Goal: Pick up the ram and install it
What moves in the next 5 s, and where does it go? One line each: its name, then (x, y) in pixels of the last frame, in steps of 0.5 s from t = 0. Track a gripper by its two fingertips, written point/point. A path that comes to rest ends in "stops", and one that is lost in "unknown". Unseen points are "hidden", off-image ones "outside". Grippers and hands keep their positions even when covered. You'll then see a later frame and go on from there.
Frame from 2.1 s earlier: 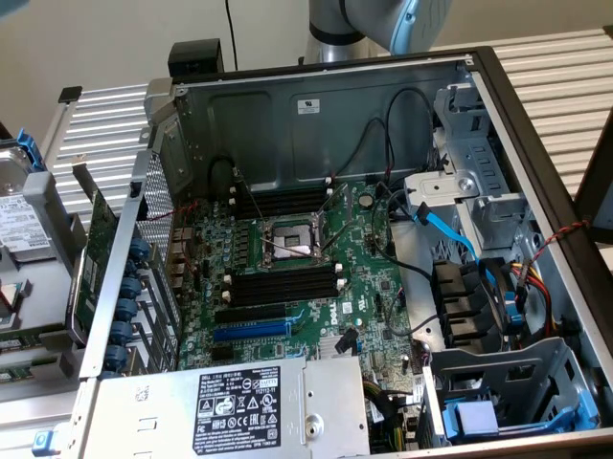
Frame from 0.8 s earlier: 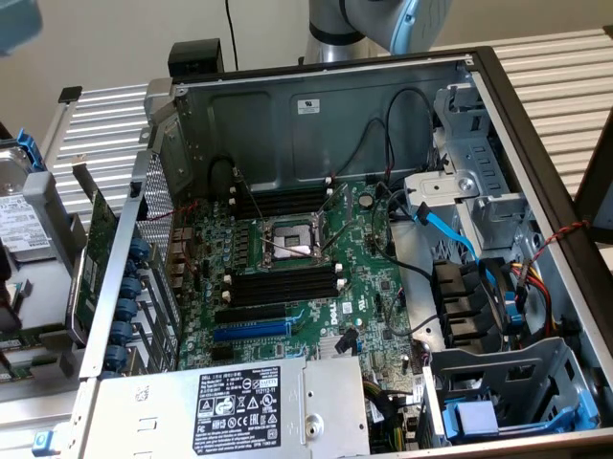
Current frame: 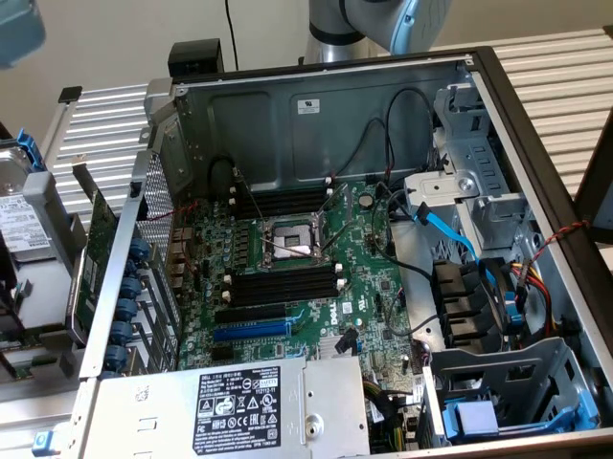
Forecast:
green RAM stick: (4, 373) (4, 373) (4, 373) (4, 373) (4, 373) (4, 373) (4, 372) (2, 364) (1, 354) (0, 341) (0, 327)
black two-finger gripper: (3, 375)/(18, 338) (6, 379)/(21, 342) (9, 383)/(23, 345) (11, 387)/(25, 348) (19, 380)/(25, 362) (21, 376)/(22, 369) (16, 374)/(17, 369) (9, 367)/(10, 362) outside outside outside

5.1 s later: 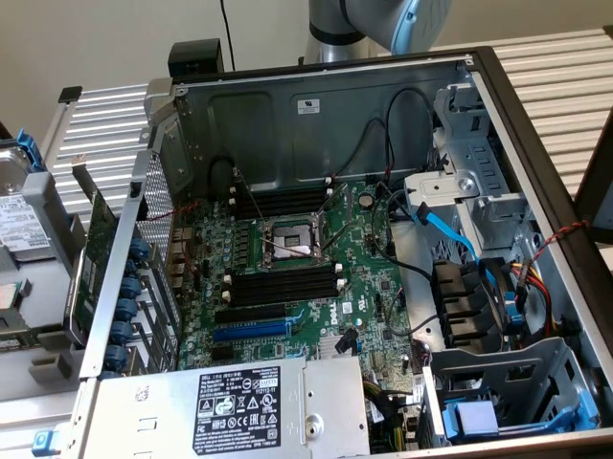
green RAM stick: (0, 324) (0, 310) (0, 296) (0, 280) (0, 262) (0, 243) (0, 225) (0, 204) (2, 186) (16, 178) (41, 175)
black two-finger gripper: outside outside outside outside outside outside outside (2, 200)/(4, 195) (14, 191)/(16, 186) (38, 183)/(40, 178) (63, 179)/(65, 175)

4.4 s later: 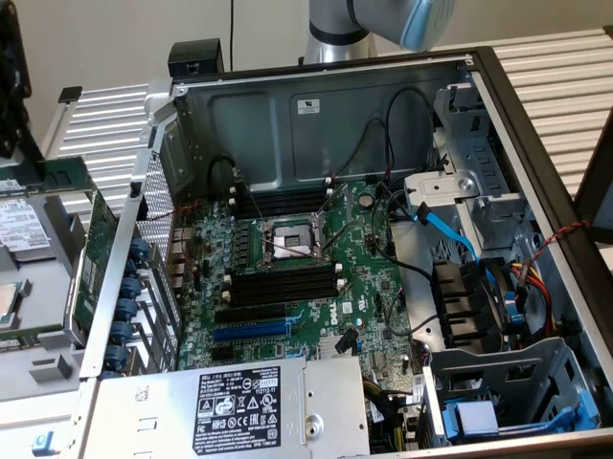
green RAM stick: (11, 179) (36, 175) (60, 172) (84, 171) (108, 169) (131, 167) (156, 164) (182, 157) (204, 149) (223, 141) (239, 136)
black two-finger gripper: (33, 184)/(35, 179) (58, 180)/(60, 175) (82, 177)/(84, 172) (105, 175)/(107, 171) (128, 174)/(130, 169) (152, 172)/(153, 167) (176, 168)/(177, 163) (201, 161)/(202, 156) (222, 153)/(223, 148) (242, 145)/(243, 140) (258, 140)/(258, 135)

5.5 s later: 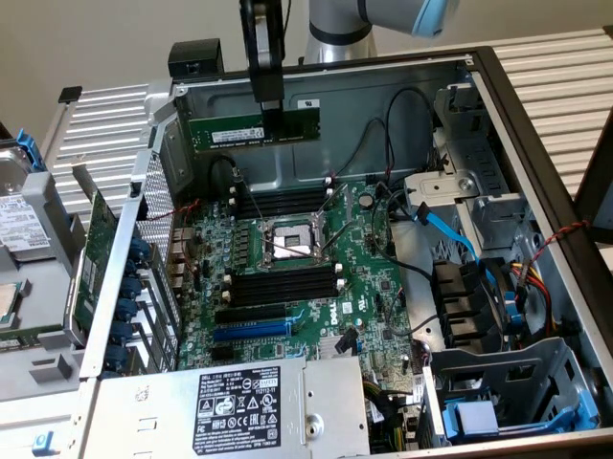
green RAM stick: (255, 130) (257, 137) (260, 144) (262, 153) (264, 161) (266, 170) (267, 176) (268, 180) (269, 186) (270, 194) (271, 201)
black two-finger gripper: (274, 134)/(274, 129) (276, 141)/(276, 136) (278, 148)/(278, 143) (280, 157)/(280, 152) (281, 165)/(281, 160) (284, 174)/(284, 169) (284, 180)/(284, 175) (285, 184)/(285, 179) (286, 190)/(286, 185) (287, 197)/(287, 193) (289, 205)/(289, 200)

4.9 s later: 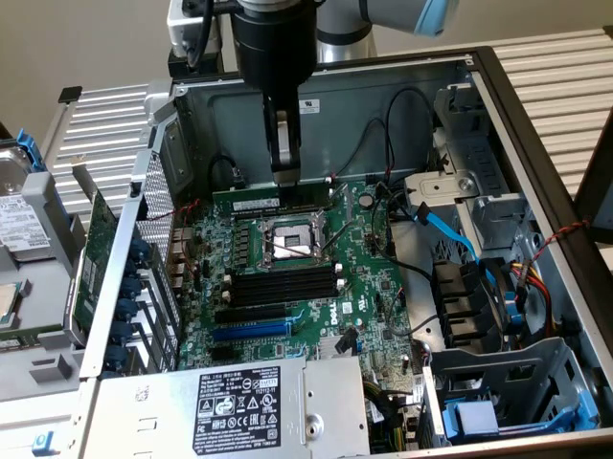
green RAM stick: (271, 200) (272, 207) (274, 215) (276, 223) (277, 226) (277, 229) (278, 232) (278, 235) (279, 239) (280, 244) (281, 249)
black two-finger gripper: (288, 204)/(288, 199) (290, 211)/(290, 206) (291, 219)/(291, 214) (291, 226)/(291, 221) (292, 229)/(292, 224) (293, 232)/(293, 227) (294, 235)/(294, 231) (295, 239)/(295, 234) (295, 243)/(295, 238) (295, 247)/(295, 242) (296, 252)/(296, 247)

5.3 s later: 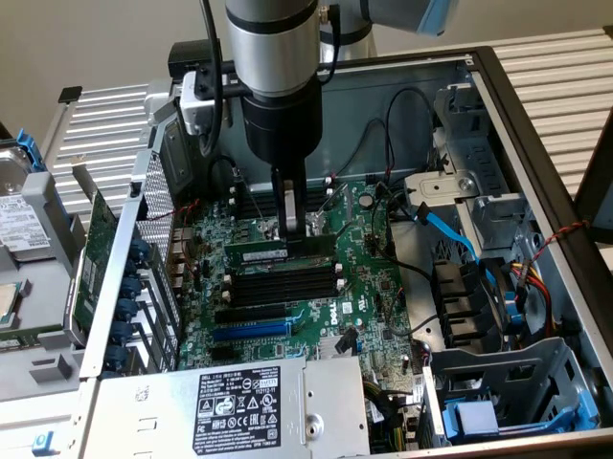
green RAM stick: (282, 251) (282, 256) (283, 260) (283, 262) (284, 264) (284, 266) stops
black two-finger gripper: (296, 254)/(296, 250) (297, 259)/(297, 254) (298, 263)/(298, 258) (298, 266)/(298, 261) (298, 268)/(298, 263) (298, 270)/(298, 265) stops

